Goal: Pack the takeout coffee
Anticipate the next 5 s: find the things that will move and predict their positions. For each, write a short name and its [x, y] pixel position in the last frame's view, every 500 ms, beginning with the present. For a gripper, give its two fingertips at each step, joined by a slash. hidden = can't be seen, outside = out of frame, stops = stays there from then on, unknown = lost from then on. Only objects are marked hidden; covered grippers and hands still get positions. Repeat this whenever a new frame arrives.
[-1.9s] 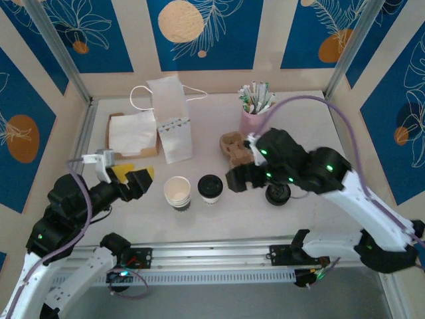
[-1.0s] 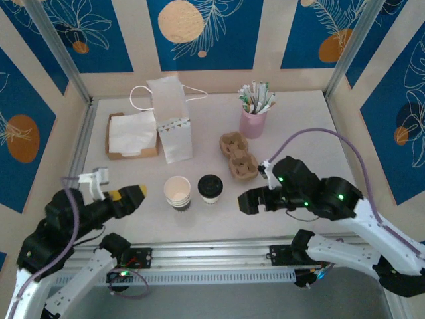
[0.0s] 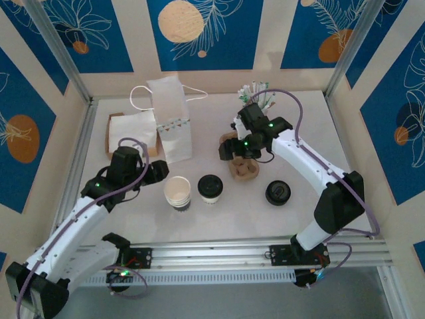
white coffee cup with black lid: [211, 189] [211, 189] [211, 189] [212, 195] [214, 203] [216, 209] [217, 210] stops
robot's left gripper: [151, 171]/[165, 167] [147, 183]/[163, 178] [146, 183]/[162, 178] [146, 183]/[162, 178] [146, 182]/[162, 178] [147, 181]/[163, 176] [149, 178]/[166, 174] [168, 164]/[191, 166] [189, 161]/[210, 165] [211, 163]/[223, 163] [216, 153]/[219, 152]
robot's right gripper: [223, 157]/[241, 155] [212, 164]/[228, 161] [206, 165]/[217, 163] [201, 176]/[212, 175] [202, 188]/[212, 187] [207, 199]/[217, 197] [209, 183]/[226, 179] [224, 149]/[247, 145] [232, 147]/[248, 145] [233, 151]/[245, 149] [231, 147]/[242, 145]

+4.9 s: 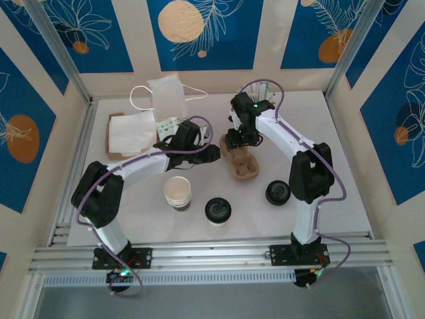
white paper bag with handles: [171, 117] [172, 113] [173, 109] stops
robot's left gripper: [216, 155]/[220, 155] [220, 149]/[225, 146] [220, 146]/[227, 142] [221, 145]/[228, 141] [224, 144]/[230, 140] [223, 144]/[229, 139] [222, 145]/[229, 141] [222, 144]/[230, 139] stops
robot's right gripper: [231, 147]/[243, 145] [233, 145]/[244, 144] [233, 145]/[243, 145] [234, 145]/[243, 145] [236, 147]/[245, 146] [236, 149]/[245, 149] [236, 150]/[245, 149] [237, 149]/[245, 149] [243, 145]/[252, 145] stops

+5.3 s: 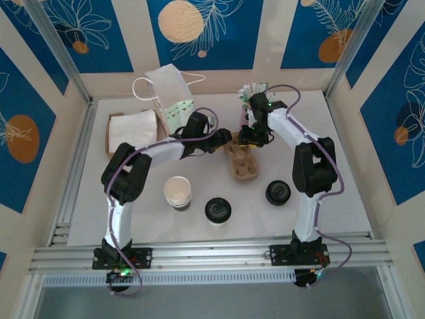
robot's right gripper: [242, 145]/[250, 146] [240, 145]/[249, 146] [239, 144]/[249, 146] [243, 141]/[253, 144] [245, 137]/[254, 140] [244, 140]/[252, 142] stops

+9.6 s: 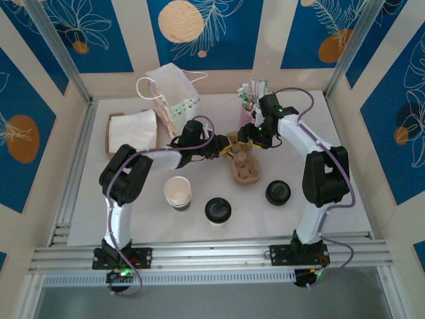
brown cardboard cup carrier: [243, 159] [243, 158] [242, 158] [242, 158] [242, 159] [242, 159] [242, 159] [242, 159] [242, 158] [248, 148] [253, 138]
robot's left gripper: [230, 148]/[233, 145] [231, 145]/[231, 145] [231, 144]/[231, 144] [231, 145]/[231, 145] [231, 145]/[231, 145] [230, 145]/[230, 145] [230, 145]/[230, 145] [230, 145]/[230, 145] [228, 147]/[233, 141] [224, 144]/[234, 134] [196, 114]/[210, 110]
robot's right gripper: [240, 141]/[253, 145] [241, 140]/[255, 144] [237, 151]/[250, 153] [238, 150]/[248, 151] [238, 155]/[247, 155] [238, 155]/[247, 155] [236, 156]/[246, 156] [238, 158]/[245, 158] [238, 157]/[245, 157] [246, 145]/[252, 146] [251, 138]/[258, 139]

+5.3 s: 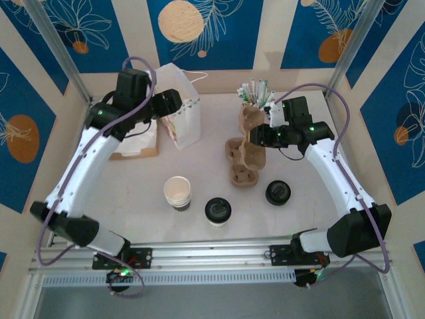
white paper bag with handles: [176, 106] [176, 106] [177, 107] [183, 114] [201, 139] [212, 148] [215, 148] [215, 148] [215, 148] [215, 148] [213, 144]
brown cardboard cup carrier: [252, 138] [252, 138] [251, 137] [250, 137] [247, 135] [241, 128] [233, 118] [228, 116] [218, 119] stops
robot's left gripper: [160, 106]/[177, 100] [155, 97]/[167, 92] [161, 100]/[165, 99] [169, 103]/[169, 103] [184, 133]/[184, 133] [196, 143]/[196, 143] [184, 142]/[197, 137] [169, 128]/[183, 123] [167, 128]/[180, 122] [174, 130]/[186, 126] [178, 130]/[189, 126]
robot's right gripper: [250, 137]/[257, 138] [250, 137]/[256, 138] [249, 137]/[255, 138] [248, 137]/[254, 138] [247, 137]/[253, 137] [242, 128]/[248, 129] [232, 113]/[237, 115] [228, 114]/[234, 118] [216, 117]/[222, 121] [214, 122]/[220, 125] [216, 119]/[222, 123]

